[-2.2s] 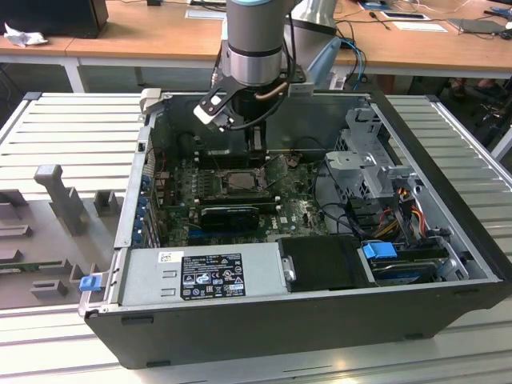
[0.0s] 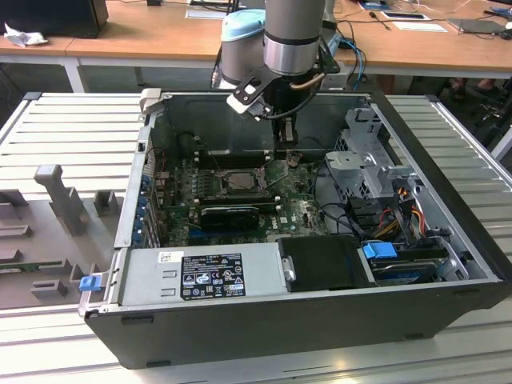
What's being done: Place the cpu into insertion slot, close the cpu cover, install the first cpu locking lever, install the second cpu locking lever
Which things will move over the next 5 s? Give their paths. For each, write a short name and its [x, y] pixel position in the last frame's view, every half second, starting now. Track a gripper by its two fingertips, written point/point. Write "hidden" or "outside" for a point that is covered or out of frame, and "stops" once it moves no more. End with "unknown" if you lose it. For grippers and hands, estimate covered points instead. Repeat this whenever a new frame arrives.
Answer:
metal cpu socket cover: [274, 172] [274, 172] [274, 172] [274, 172] [274, 172] [274, 172] [274, 172] [271, 171] [267, 170] [264, 168] [260, 168]
gripper: [281, 160]/[281, 159] [283, 160]/[283, 160] [284, 160]/[284, 160] [289, 160]/[289, 160] [297, 162]/[297, 162] [297, 167]/[297, 167] [294, 167]/[294, 167] [286, 167]/[286, 167] [283, 167]/[283, 167] [278, 167]/[278, 167] [273, 168]/[273, 167]

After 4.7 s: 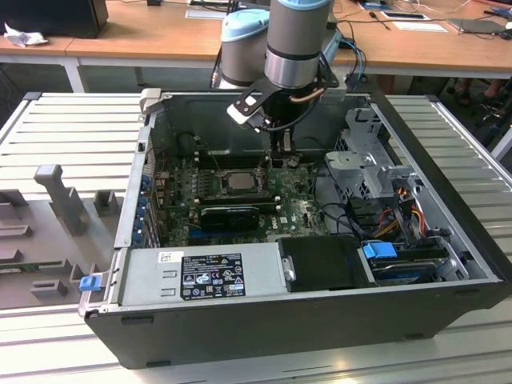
metal cpu socket cover: [263, 168] [259, 168] [251, 173] [242, 180] stops
gripper: [276, 168]/[276, 167] [271, 168]/[270, 167] [261, 169]/[260, 169] [255, 175]/[255, 175] [248, 178]/[248, 177] [247, 178]/[247, 178] [243, 178]/[243, 178] [237, 179]/[237, 179] [233, 181]/[233, 180] stops

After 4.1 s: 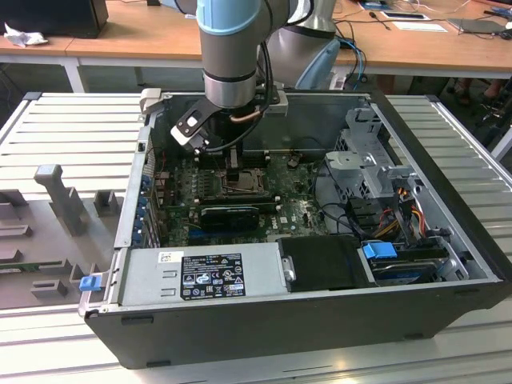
gripper: [233, 181]/[233, 181] [232, 184]/[232, 184] [233, 181]/[233, 180] [238, 180]/[238, 180] [242, 180]/[241, 180] [242, 180]/[242, 180] [243, 180]/[243, 179] [243, 178]/[243, 178] [243, 176]/[243, 176] [243, 171]/[243, 171] [243, 167]/[243, 167]

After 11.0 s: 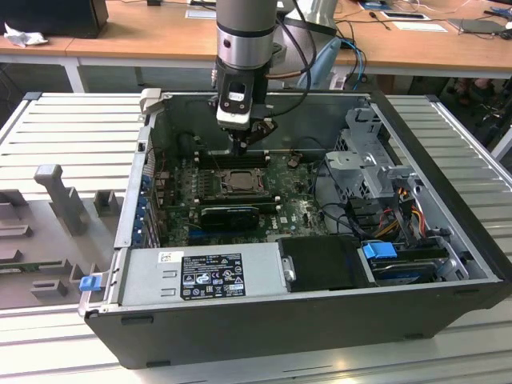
gripper: [240, 156]/[239, 155] [239, 156]/[239, 156] [239, 156]/[238, 156] [238, 156]/[237, 156] [237, 156]/[237, 156] [237, 157]/[236, 157] [236, 157]/[236, 157] [236, 157]/[235, 157] [233, 157]/[232, 157] stops

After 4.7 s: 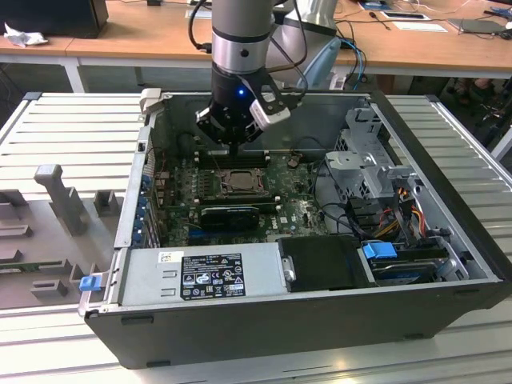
gripper: [233, 159]/[232, 159] [228, 160]/[227, 160] [222, 160]/[222, 160] [214, 160]/[213, 160] [203, 158]/[203, 158] [201, 155]/[201, 155] [201, 152]/[201, 152] [202, 152]/[202, 152] [206, 152]/[206, 152] [212, 152]/[212, 152] [220, 152]/[219, 152]

